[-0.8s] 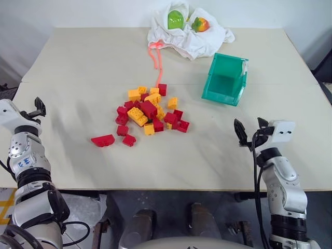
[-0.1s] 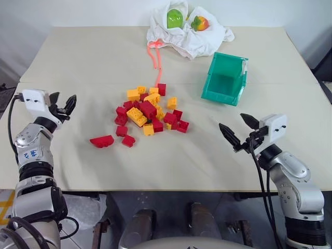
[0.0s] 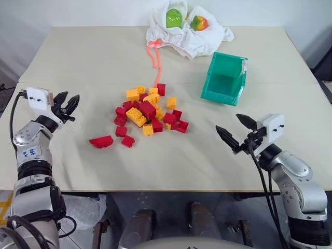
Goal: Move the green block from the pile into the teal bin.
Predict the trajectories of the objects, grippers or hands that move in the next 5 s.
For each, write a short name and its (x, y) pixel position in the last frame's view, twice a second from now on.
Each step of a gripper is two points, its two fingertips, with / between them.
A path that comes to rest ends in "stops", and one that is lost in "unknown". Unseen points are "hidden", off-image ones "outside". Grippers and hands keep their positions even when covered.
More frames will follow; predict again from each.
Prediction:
green block: hidden hidden hidden hidden hidden (147, 110) (148, 106) (151, 105) (151, 105) (146, 106) (140, 109)
large red block: (147, 109) (148, 109) (147, 109) (145, 109) hidden hidden hidden (164, 90) hidden hidden (157, 91)
red cube block: (157, 125) (157, 125) (157, 125) (154, 125) hidden (150, 125) (150, 125) (151, 125) (151, 125) (147, 125) (146, 123)
small yellow block: (148, 130) (148, 130) (148, 130) (146, 130) (141, 130) (141, 130) (141, 130) (142, 129) (141, 129) (137, 131) (136, 134)
left gripper: (79, 95)/(68, 92) (90, 101)/(79, 97) (99, 113)/(90, 103) (106, 129)/(99, 110) (104, 131)/(95, 109) (103, 126)/(92, 104) (104, 125)/(94, 105) (106, 125)/(96, 105) (108, 127)/(98, 107) (109, 132)/(99, 112) (107, 133)/(97, 113)
right gripper: (216, 126)/(236, 114) (211, 127)/(230, 114) (197, 126)/(211, 113) (172, 121)/(177, 113) (134, 113)/(135, 110) (133, 108)/(134, 105) (156, 109)/(159, 102) (179, 121)/(187, 105) (161, 118)/(170, 100) (137, 113)/(142, 96) (132, 119)/(135, 101)

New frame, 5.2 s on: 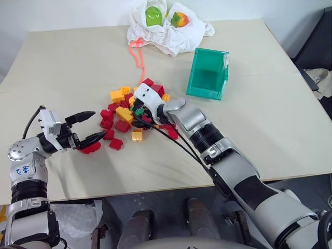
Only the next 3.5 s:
green block: (137, 111) (139, 108) (138, 108) (137, 109) (142, 103) (181, 84) (227, 65) (210, 74)
large red block: (157, 91) hidden hidden (156, 91) hidden hidden (163, 90) (164, 89)
red cube block: (147, 121) (151, 119) (150, 128) (149, 134) (151, 133) (152, 133) (154, 133) (155, 133)
left gripper: (106, 132)/(96, 112) (107, 130)/(96, 110) (119, 127)/(108, 106) (118, 130)/(107, 109) (119, 130)/(108, 108) (148, 117)/(136, 96) (183, 101)/(168, 81) (168, 101)/(153, 82)
right gripper: (131, 123)/(134, 103) (137, 114)/(142, 99) (139, 117)/(148, 99) (135, 119)/(139, 103) (137, 107)/(142, 96) (176, 89)/(183, 77) (222, 71)/(230, 60) (217, 79)/(234, 64)

